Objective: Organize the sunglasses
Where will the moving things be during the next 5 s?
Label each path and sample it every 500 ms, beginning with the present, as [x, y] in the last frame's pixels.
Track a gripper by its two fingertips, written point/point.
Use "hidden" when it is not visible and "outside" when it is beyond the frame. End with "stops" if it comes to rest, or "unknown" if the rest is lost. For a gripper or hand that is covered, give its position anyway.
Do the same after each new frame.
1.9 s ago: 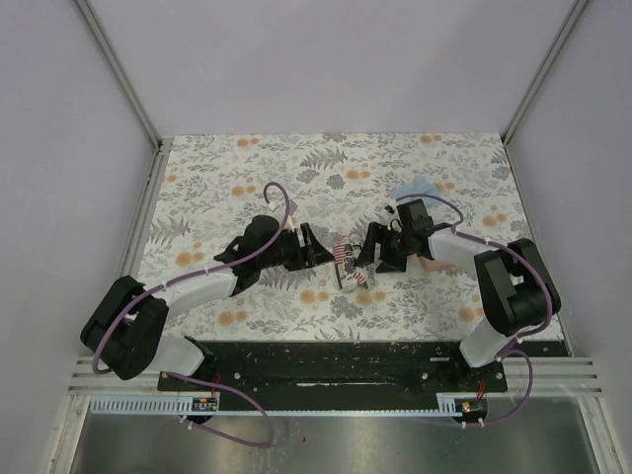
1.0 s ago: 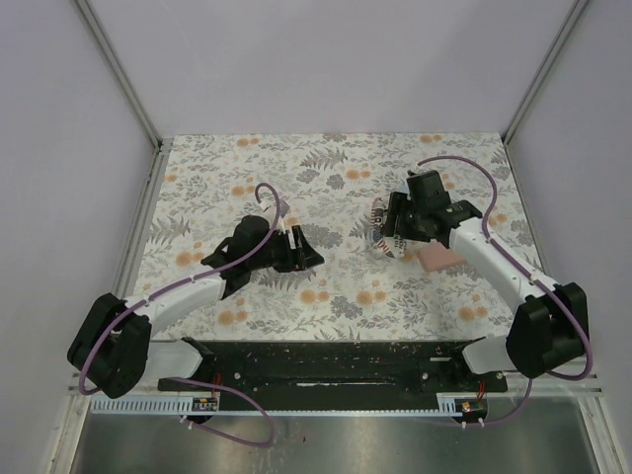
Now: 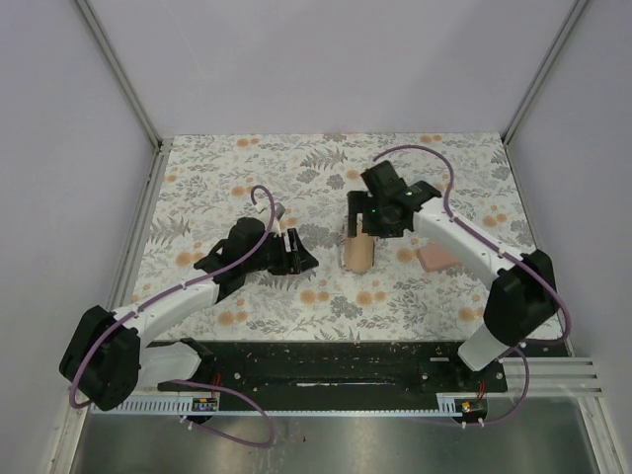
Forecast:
flag-patterned glasses case: [357, 247] [344, 240] [351, 241] [352, 241] [352, 241] [352, 241] [353, 241] [354, 242] [342, 231] stops
light blue cleaning cloth: hidden [417, 195] [417, 195] [415, 196] [403, 216] [379, 277] [376, 288] stops
robot's left gripper: [300, 262]/[317, 262] [302, 267]/[319, 266] [269, 254]/[289, 249] [225, 270]/[250, 257] [234, 270]/[261, 259] [280, 270]/[306, 266] [311, 251]/[336, 250] [335, 237]/[341, 237] [325, 225]/[329, 225] [312, 215]/[331, 216] [314, 217]/[334, 221]
robot's right gripper: [351, 234]/[380, 235] [407, 216]/[423, 225] [426, 204]/[435, 212] [422, 202]/[422, 202] [411, 215]/[411, 215] [380, 290]/[380, 290] [378, 271]/[398, 281] [394, 278]/[413, 289] [394, 288]/[407, 295] [383, 277]/[392, 282] [388, 289]/[388, 289]

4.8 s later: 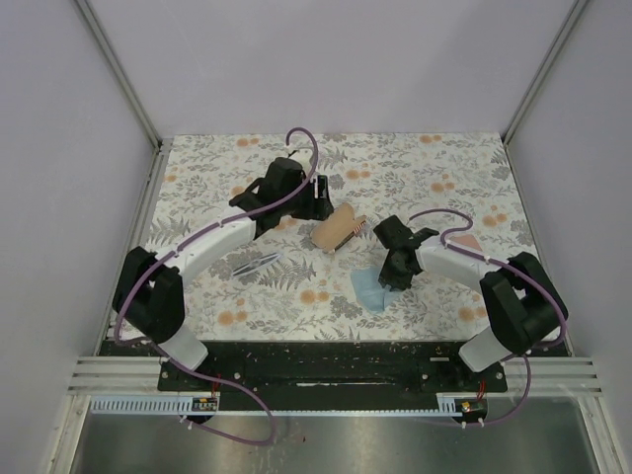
robot's left gripper: [312, 207]/[333, 210] [314, 254]/[333, 261] [329, 279]/[348, 289] [323, 278]/[343, 285] [317, 279]/[337, 287] [324, 284]/[343, 292] [338, 298]/[356, 307] [344, 275]/[363, 281] [344, 275]/[360, 281] [353, 276]/[359, 278] [358, 279]/[358, 279]
robot's right gripper: [385, 286]/[391, 288] [391, 288]/[391, 288] [389, 292]/[398, 295] [383, 290]/[390, 292] [390, 298]/[390, 298] [397, 300]/[397, 300] [390, 303]/[399, 308] [396, 307]/[398, 309] [397, 284]/[415, 294] [411, 268]/[426, 277] [402, 264]/[415, 272]

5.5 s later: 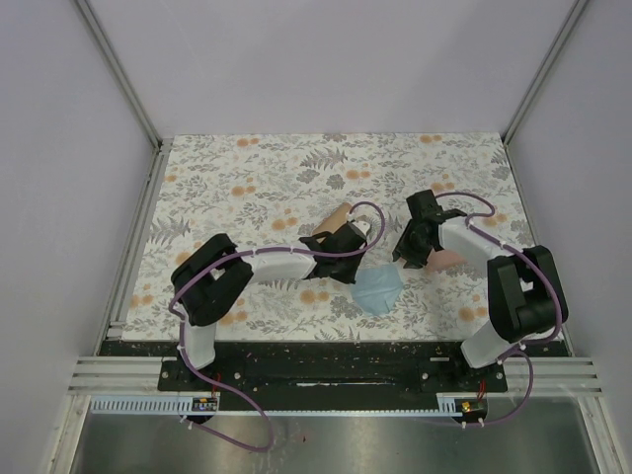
light blue cleaning cloth: [377, 288] [376, 288] [375, 288] [373, 286] [370, 282] [365, 272] [359, 263] [356, 280] [355, 295] [355, 286] [352, 279]
robot's left gripper: [353, 277]/[353, 277] [354, 275]/[354, 275] [355, 277]/[355, 277] [352, 279]/[352, 279] [353, 261]/[353, 261] [347, 265]/[347, 265] [346, 250]/[346, 250] [339, 263]/[339, 263] [331, 289]/[331, 289] [332, 268]/[332, 268] [333, 262]/[333, 262]
robot's right gripper: [395, 260]/[405, 265] [390, 262]/[401, 268] [389, 262]/[394, 265] [389, 266]/[389, 266] [389, 259]/[389, 259] [386, 258]/[386, 258] [379, 246]/[379, 246] [378, 260]/[378, 260] [381, 281]/[381, 281] [375, 260]/[375, 260] [370, 253]/[370, 253]

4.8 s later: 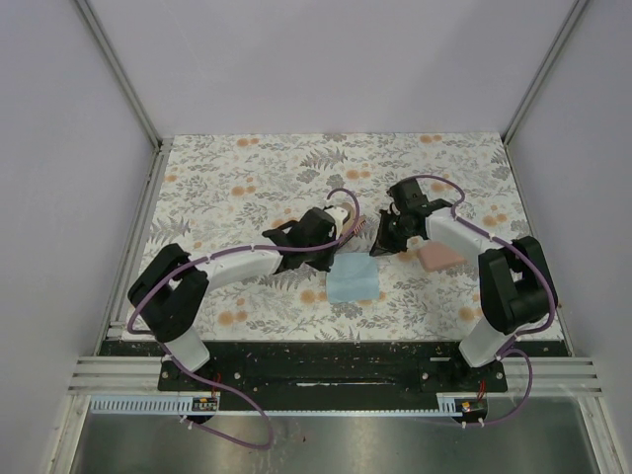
light blue cleaning cloth: [353, 276] [352, 283] [353, 287] [353, 290] [353, 290] [353, 290] [353, 290] [353, 290] [353, 290] [352, 289] [348, 274]
robot's left gripper: [332, 262]/[332, 262] [329, 276]/[329, 276] [335, 281]/[335, 281] [333, 287]/[333, 287] [326, 291]/[334, 296] [322, 278]/[329, 281] [325, 281]/[331, 284] [329, 285]/[330, 285] [331, 285]/[331, 285] [330, 284]/[330, 284] [325, 269]/[325, 269]
robot's right gripper: [371, 254]/[371, 254] [371, 264]/[371, 264] [372, 271]/[372, 271] [373, 278]/[373, 278] [371, 279]/[379, 282] [376, 271]/[383, 273] [369, 280]/[378, 280] [371, 281]/[381, 281] [371, 281]/[377, 281] [371, 279]/[371, 279] [367, 258]/[367, 258]

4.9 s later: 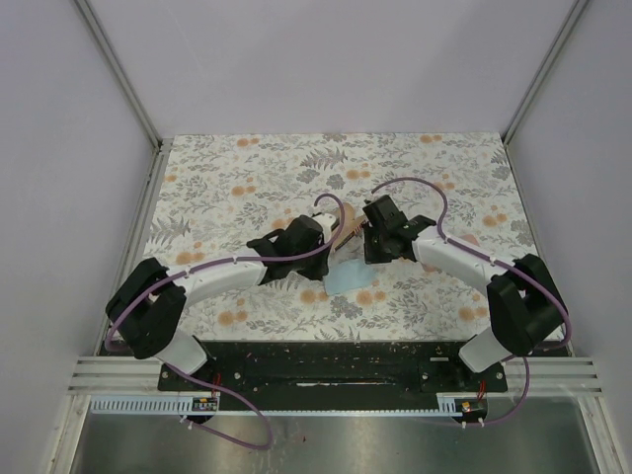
flag-patterned glasses case: [339, 228] [339, 228] [339, 228] [339, 228] [339, 228] [339, 228] [339, 228] [338, 227] [338, 225] [332, 233] [324, 252]
light blue cleaning cloth: [349, 276] [343, 256] [343, 240] [340, 232] [337, 229] [335, 228] [335, 227] [334, 226] [334, 225] [327, 235] [318, 254]
robot's left gripper: [327, 271]/[327, 271] [318, 255]/[318, 255] [318, 243]/[318, 243] [318, 236]/[318, 236] [317, 235]/[317, 235] [315, 233]/[316, 233] [308, 227]/[317, 227] [309, 221]/[319, 222] [316, 226]/[319, 227] [313, 247]/[313, 247] [308, 266]/[308, 266]
robot's right gripper: [368, 260]/[368, 260] [358, 236]/[358, 236] [359, 219]/[359, 219] [351, 212]/[351, 212] [349, 209]/[349, 209] [345, 204]/[347, 204] [343, 203]/[361, 203] [358, 220]/[379, 229] [357, 224]/[378, 235] [355, 220]/[376, 231] [340, 237]/[359, 252]

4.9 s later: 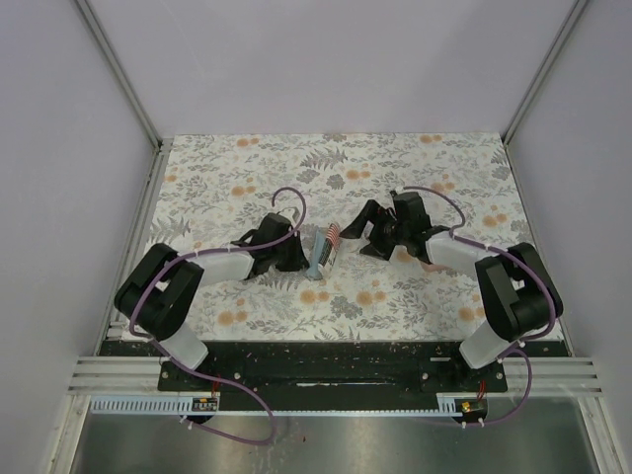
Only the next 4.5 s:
folded light-framed sunglasses: hidden hidden hidden hidden hidden hidden [256, 265] [256, 263] [259, 255] [263, 253]
robot's left gripper: [308, 264]/[308, 264] [309, 267]/[310, 267] [310, 268]/[310, 268] [304, 259]/[312, 259] [272, 259]/[286, 260] [258, 269]/[270, 273] [255, 268]/[265, 272] [256, 262]/[267, 266] [261, 253]/[265, 255] [273, 251]/[273, 251]
robot's right gripper: [341, 234]/[361, 249] [331, 241]/[345, 254] [328, 244]/[340, 257] stops

